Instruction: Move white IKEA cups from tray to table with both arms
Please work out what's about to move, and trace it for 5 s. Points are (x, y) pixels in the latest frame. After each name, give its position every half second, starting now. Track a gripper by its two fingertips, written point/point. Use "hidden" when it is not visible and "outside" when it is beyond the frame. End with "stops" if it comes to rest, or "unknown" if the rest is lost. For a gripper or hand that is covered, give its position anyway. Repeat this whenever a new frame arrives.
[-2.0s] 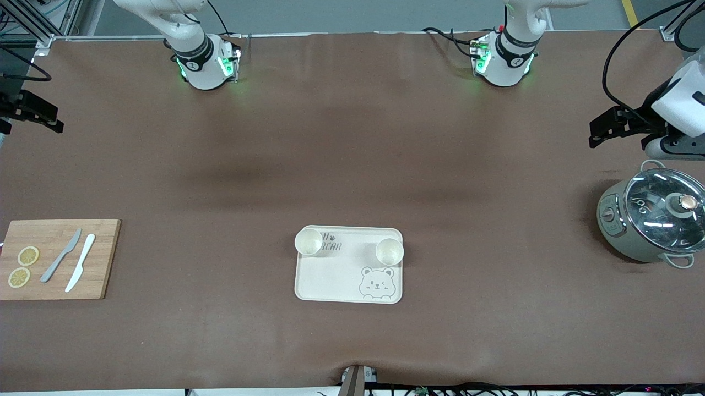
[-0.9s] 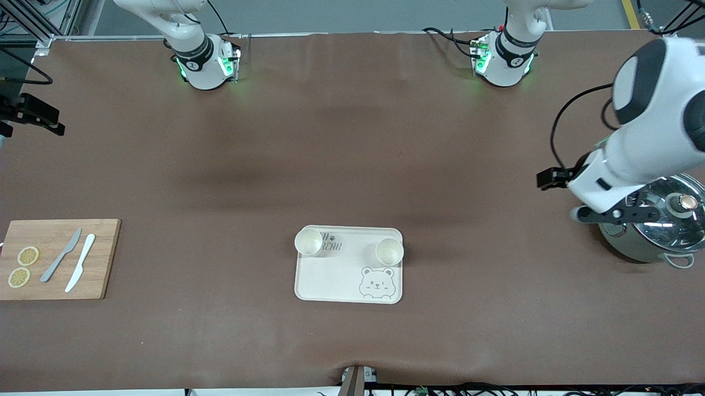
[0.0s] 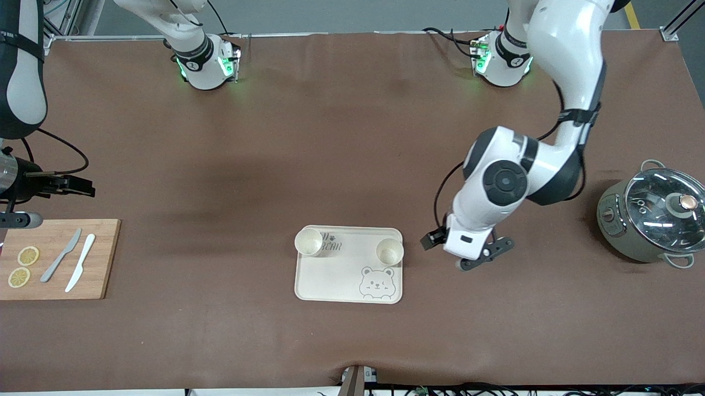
white cup: (389, 252) (390, 252) (398, 254) (406, 255) (447, 251) (491, 235) (517, 214) (516, 212) (508, 218) stops
white cup: (308, 242) (308, 242) (308, 242) (308, 242) (308, 242) (308, 242) (308, 242) (311, 241) (310, 241) (253, 236) (197, 230)
robot's left gripper: (429, 245)/(458, 230) (396, 256)/(415, 243) (390, 248)/(401, 242) (401, 249)/(402, 248) (457, 245)/(458, 244) (504, 229)/(505, 228) (528, 208)/(529, 207) (526, 209)/(527, 208) (515, 214)/(516, 214) (509, 221)/(522, 216) (518, 229)/(545, 219)
robot's right gripper: (50, 194)/(92, 193) (69, 207)/(109, 205) (121, 229)/(153, 227) (173, 232)/(202, 237) (227, 233)/(255, 245) (275, 230)/(300, 245) (288, 226)/(309, 240) (303, 232)/(305, 234) (303, 235)/(304, 235) (249, 228)/(249, 229) (177, 226)/(178, 226)

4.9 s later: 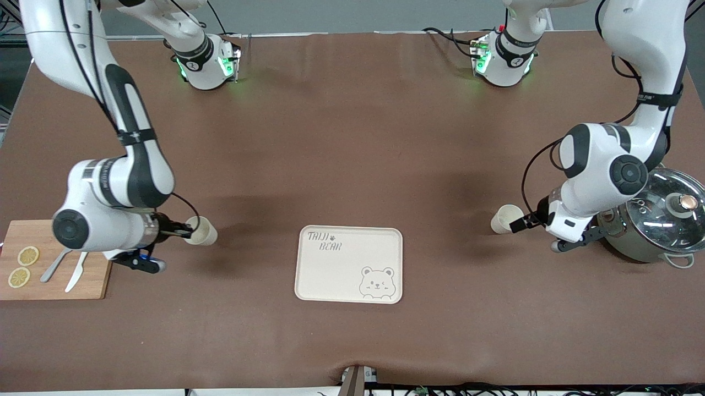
white cup: (201, 231) (182, 227) (164, 223) (146, 219) stops
robot's left gripper: (514, 230)/(540, 219) (534, 223)/(564, 212) (563, 210)/(596, 198) (589, 191)/(627, 180) (602, 176)/(644, 170) (580, 163)/(623, 160) (570, 144)/(616, 141) stops
robot's right gripper: (186, 227)/(187, 227) (143, 220)/(144, 220) (131, 216)/(131, 217) (124, 215)/(139, 216) (97, 219)/(128, 220) (68, 216)/(105, 216) (57, 194)/(102, 189) (25, 153)/(75, 147) (23, 131)/(74, 123) (31, 128)/(77, 122) (24, 126)/(71, 124)

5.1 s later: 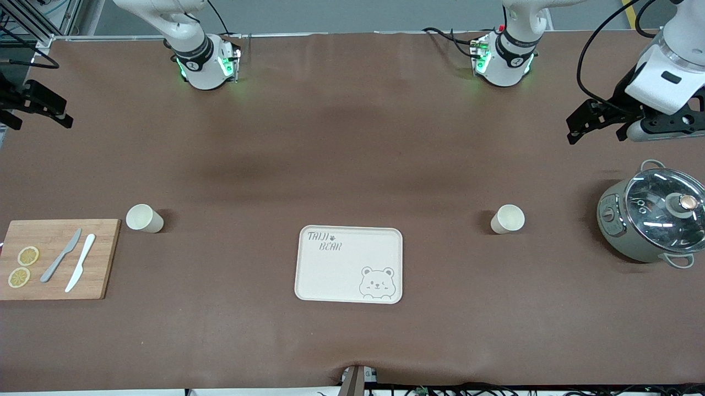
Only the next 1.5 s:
robot's right gripper: (22, 126)/(70, 124) (10, 113)/(60, 112) stops

